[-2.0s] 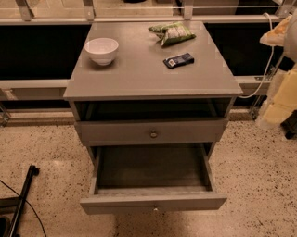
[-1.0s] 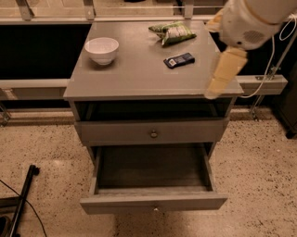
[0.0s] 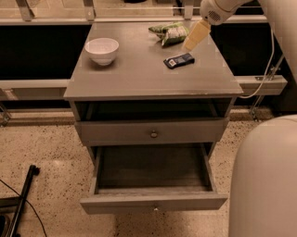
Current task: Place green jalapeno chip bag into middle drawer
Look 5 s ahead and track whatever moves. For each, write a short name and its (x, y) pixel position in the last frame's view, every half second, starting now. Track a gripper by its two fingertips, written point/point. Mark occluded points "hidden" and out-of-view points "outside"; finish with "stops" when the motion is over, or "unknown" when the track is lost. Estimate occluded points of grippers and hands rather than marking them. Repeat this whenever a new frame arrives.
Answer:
robot gripper: (184, 50)/(194, 11) (194, 47)/(205, 10) (189, 45)/(201, 12) (180, 42)/(194, 14) (168, 37)/(184, 18) (160, 40)/(176, 22) (154, 42)/(170, 25) (149, 42)/(166, 25) (148, 42)/(165, 25) (148, 42)/(165, 26) (151, 41)/(165, 28)

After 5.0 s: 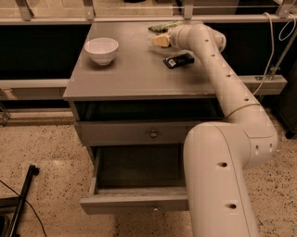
green jalapeno chip bag: (172, 34) (171, 33) (170, 32) (165, 28) (166, 33) (169, 41) (172, 50) (168, 51) (171, 50) (181, 53) (203, 80)
robot gripper: (151, 41)/(165, 28) (158, 38)/(165, 32) (163, 37)/(165, 33) (163, 28)/(165, 24) (168, 27)/(170, 23) (175, 31)/(176, 27) (181, 35)/(183, 30) (177, 37)/(179, 33) (181, 33)/(181, 29) (193, 32)/(192, 28) (214, 60)/(213, 55)

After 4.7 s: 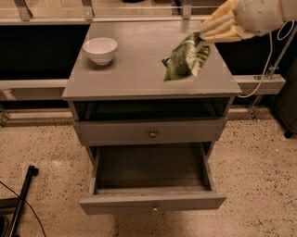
green jalapeno chip bag: (187, 58) (212, 91) (226, 121) (232, 141) (223, 150) (204, 165) (185, 172) (171, 174) (164, 176) (165, 176) (170, 181)
robot gripper: (200, 36)/(199, 31) (221, 72)/(220, 67) (233, 105)/(231, 101) (238, 126)/(236, 123) (227, 136)/(226, 132) (211, 152)/(210, 149) (194, 160)/(193, 157) (179, 164)/(179, 160) (172, 168)/(172, 163) (169, 170)/(171, 161) (167, 176)/(172, 154)

